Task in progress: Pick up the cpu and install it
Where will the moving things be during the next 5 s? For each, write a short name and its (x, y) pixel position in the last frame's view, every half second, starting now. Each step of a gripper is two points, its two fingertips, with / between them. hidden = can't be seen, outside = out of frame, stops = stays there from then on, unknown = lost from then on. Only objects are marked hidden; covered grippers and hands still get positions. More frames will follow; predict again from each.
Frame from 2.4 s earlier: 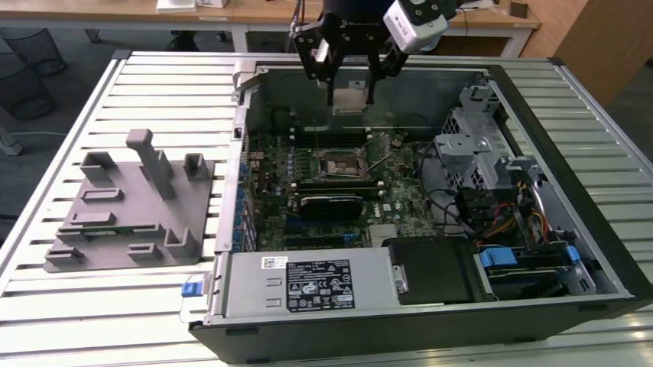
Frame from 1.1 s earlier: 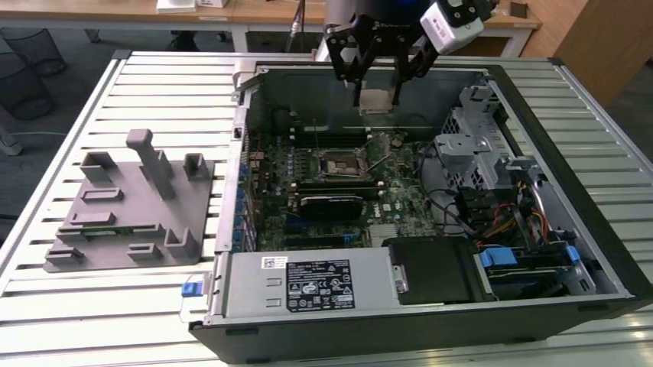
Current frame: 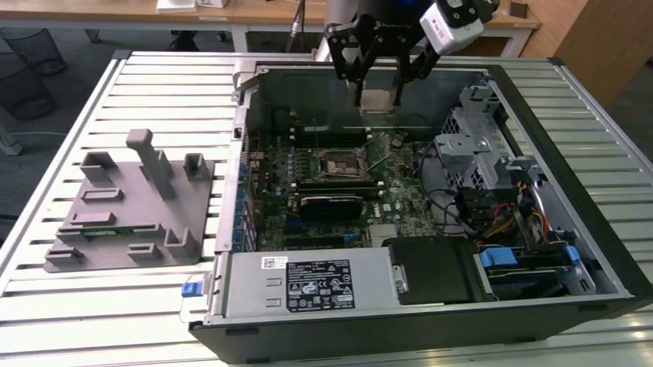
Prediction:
gripper: (390, 109)/(358, 109) (390, 110)/(358, 109) (390, 111)/(358, 109) (391, 113)/(358, 108) (391, 114)/(359, 108) (391, 116)/(359, 108) (390, 117)/(360, 107) (390, 119)/(361, 107) stops

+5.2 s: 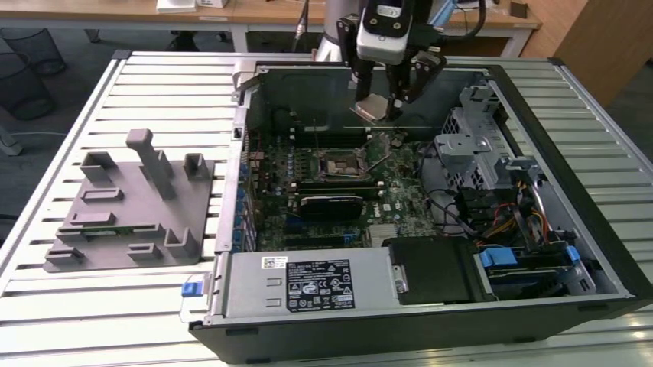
gripper: (388, 124)/(363, 108) (387, 125)/(364, 108) (386, 126)/(365, 109) (385, 129)/(365, 110) (383, 130)/(366, 111) (381, 130)/(365, 111) (380, 133)/(366, 113) (378, 136)/(367, 115) (376, 137)/(367, 117) (374, 134)/(366, 114) (372, 133)/(365, 113)

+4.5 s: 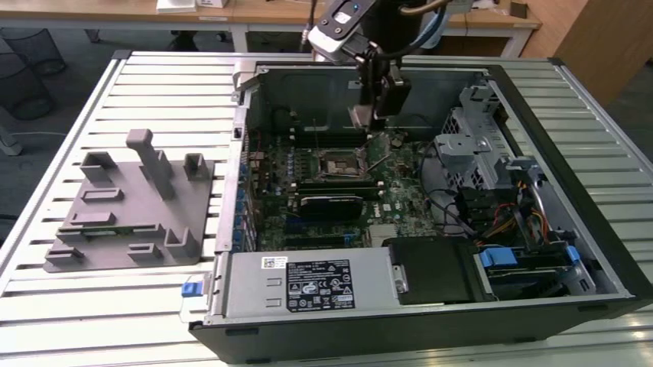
square silver CPU: (367, 115) (366, 115) (365, 116) (363, 117) (361, 118) (359, 120) (357, 122) (355, 124) (353, 126) stops
gripper: (374, 134)/(366, 114) (372, 133)/(365, 113) (370, 136)/(365, 116) (368, 137)/(364, 117) (365, 137)/(361, 117) (361, 137)/(358, 117) (359, 136)/(357, 117) (359, 140)/(356, 121) (357, 143)/(352, 124) (357, 147)/(351, 128) (357, 148)/(350, 129)

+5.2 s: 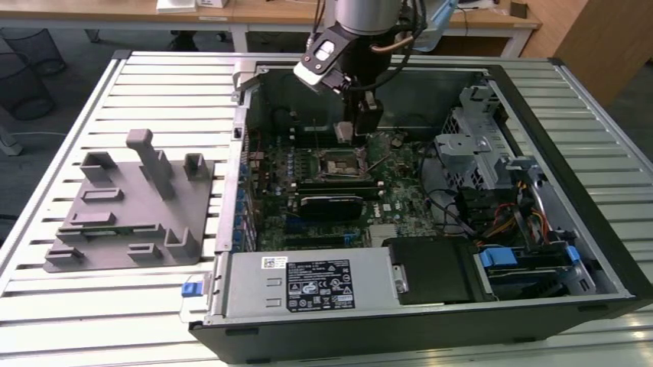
square silver CPU: (352, 131) (352, 132) (351, 134) (350, 136) (349, 137) (347, 138) (345, 141) (343, 144) (343, 147) stops
gripper: (357, 148)/(350, 129) (356, 149)/(350, 130) (356, 150)/(349, 131) (355, 152)/(348, 134) (353, 153)/(347, 135) (352, 155)/(346, 137) (349, 158)/(344, 140) (347, 160)/(342, 142) (346, 163)/(342, 145) stops

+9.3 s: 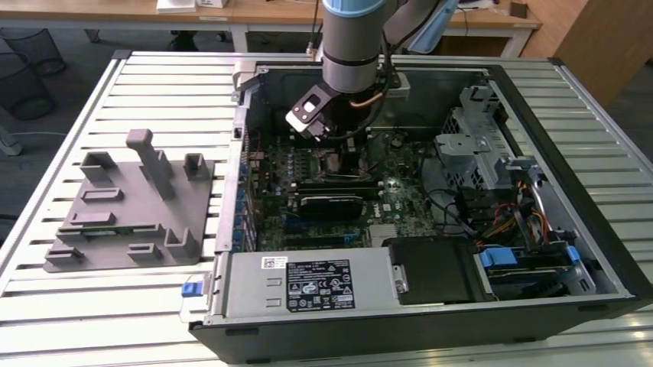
gripper: (343, 178)/(340, 160) (343, 177)/(340, 159) (343, 177)/(340, 159) (343, 179)/(340, 160) (343, 179)/(340, 161) (343, 179)/(340, 161) (343, 180)/(340, 160) (343, 179)/(340, 158) (344, 175)/(341, 156) (343, 170)/(341, 158) (343, 164)/(342, 161)

